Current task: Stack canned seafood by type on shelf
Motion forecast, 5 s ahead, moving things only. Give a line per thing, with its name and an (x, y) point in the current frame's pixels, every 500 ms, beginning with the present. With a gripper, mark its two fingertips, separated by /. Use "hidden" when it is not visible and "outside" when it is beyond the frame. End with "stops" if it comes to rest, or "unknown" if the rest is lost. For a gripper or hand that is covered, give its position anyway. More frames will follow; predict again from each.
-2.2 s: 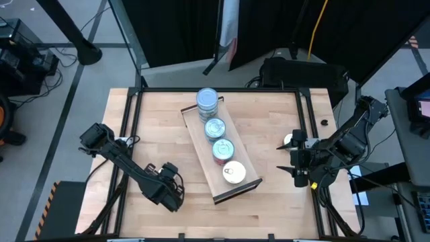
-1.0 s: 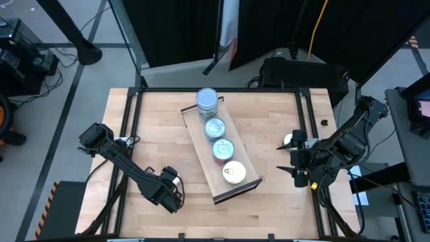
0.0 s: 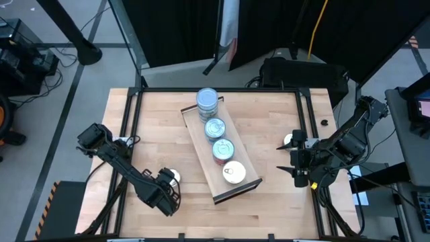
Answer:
can with pink and blue label: (172, 178) (170, 183) (167, 188) hidden hidden hidden hidden hidden (193, 202) (197, 198) (203, 194)
robot's left gripper: (163, 186)/(163, 186) (162, 190)/(162, 190) (161, 195)/(161, 195) (172, 208)/(173, 209) (163, 176)/(168, 191) (163, 176)/(163, 196) (164, 175)/(162, 193) (169, 185)/(169, 194) (187, 192)/(187, 203) (210, 181)/(208, 190) (214, 186)/(213, 192)
robot's right gripper: (277, 166)/(277, 150) (277, 166)/(277, 150) (278, 167)/(277, 151) (278, 168)/(277, 151) (278, 170)/(277, 153) (278, 170)/(277, 154) (278, 170)/(277, 154) (273, 176)/(271, 159) (264, 202)/(256, 189) (244, 201)/(247, 211) (222, 187)/(223, 202)

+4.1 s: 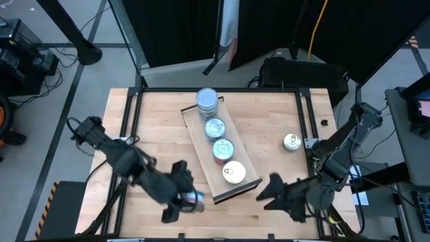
can with pink and blue label: (193, 202) (198, 197) (204, 193) (210, 189) (211, 188) (212, 183) (221, 176) (268, 160) (263, 162) (243, 168) (235, 170)
robot's left gripper: (196, 193)/(195, 204) (212, 179)/(210, 187) (214, 185)/(213, 192) (215, 181)/(215, 188) (218, 181)/(218, 188) (221, 169)/(220, 181) (198, 134)/(198, 154) (185, 144)/(192, 163) (189, 151)/(199, 166) (190, 144)/(201, 157) (189, 142)/(201, 155)
robot's right gripper: (264, 208)/(256, 198) (240, 202)/(243, 214) (218, 187)/(219, 203) (214, 189)/(215, 201) (214, 188)/(214, 195) (215, 184)/(215, 191) (224, 174)/(223, 174) (276, 172)/(281, 165) (267, 176)/(267, 171) (244, 175)/(243, 172) (238, 175)/(236, 171)

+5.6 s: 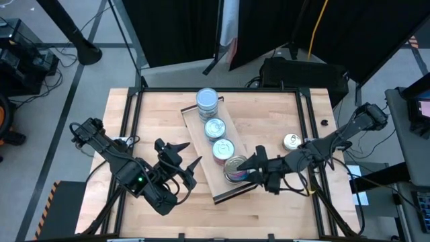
can with blue label: (292, 143) (292, 143) (292, 143) (292, 143) (292, 143) (292, 143) hidden hidden hidden hidden (276, 138)
robot's left gripper: (191, 143)/(202, 156) (191, 142)/(202, 155) (191, 143)/(203, 156) (193, 147)/(204, 161) (193, 150)/(203, 164) (193, 148)/(204, 163) (197, 144)/(208, 159) (197, 145)/(208, 160) (198, 147)/(208, 161) stops
robot's right gripper: (240, 179)/(237, 169) (239, 181)/(235, 169) (237, 186)/(232, 172) (250, 181)/(248, 164) (281, 152)/(284, 139) (289, 160)/(290, 157) (289, 150)/(289, 150) (290, 147)/(290, 147) (289, 147)/(289, 147) (285, 152)/(285, 152) (287, 159)/(287, 159)

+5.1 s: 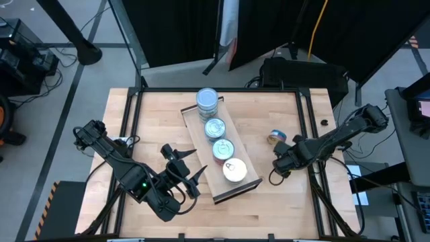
can with blue label: (276, 138) hidden hidden hidden hidden (276, 128) (274, 128) (262, 140) (250, 153) stops
robot's left gripper: (197, 149)/(207, 164) (198, 149)/(208, 164) (197, 152)/(207, 167) (197, 152)/(207, 167) (198, 150)/(208, 165) (225, 168)/(225, 182) (248, 157)/(243, 160) (253, 155)/(244, 153) (251, 160)/(243, 155) (247, 158)/(242, 155) (246, 158)/(242, 156)
robot's right gripper: (287, 157)/(287, 157) (279, 140)/(285, 132) (272, 137)/(280, 126) (271, 140)/(277, 130) (274, 137)/(277, 132) (279, 131)/(281, 126) (277, 134)/(274, 129) (260, 151)/(256, 145) (254, 156)/(251, 150) stops

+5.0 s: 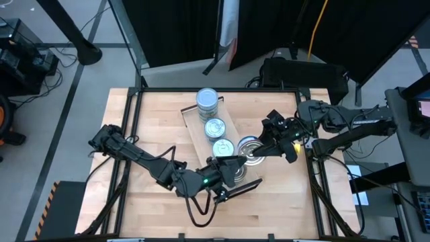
can with blue label: (251, 151) (250, 150) (249, 150) (248, 155) (239, 158) (227, 154) (237, 166) (237, 167) stops
robot's left gripper: (246, 158)/(242, 156) (249, 159)/(239, 152) (249, 154)/(241, 148) (246, 160)/(241, 155) (237, 162)/(235, 162) (224, 153)/(222, 160) (236, 167)/(232, 173) (235, 167)/(230, 173) (236, 167)/(230, 175) (236, 166)/(230, 176) (234, 168)/(228, 179)
robot's right gripper: (253, 154)/(250, 149) (253, 154)/(250, 148) (252, 154)/(248, 148) (252, 152)/(247, 145) (278, 146)/(265, 132) (285, 145)/(274, 129) (282, 147)/(272, 131) stops

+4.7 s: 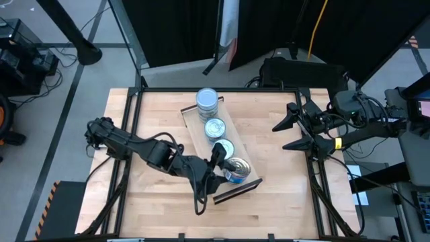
robot's left gripper: (236, 168)/(230, 179) (235, 166)/(229, 178) (216, 161)/(216, 172) (199, 159)/(199, 159) (186, 147)/(186, 147) (183, 145)/(183, 145) (177, 144)/(177, 144) (175, 140)/(175, 140) (174, 141)/(174, 141) (170, 141)/(170, 141) (168, 139)/(168, 139)
robot's right gripper: (282, 148)/(272, 132) (282, 148)/(272, 132) (279, 152)/(271, 136) (275, 148)/(275, 148) (270, 150)/(270, 150) (266, 153)/(266, 153) (266, 153)/(266, 153) stops

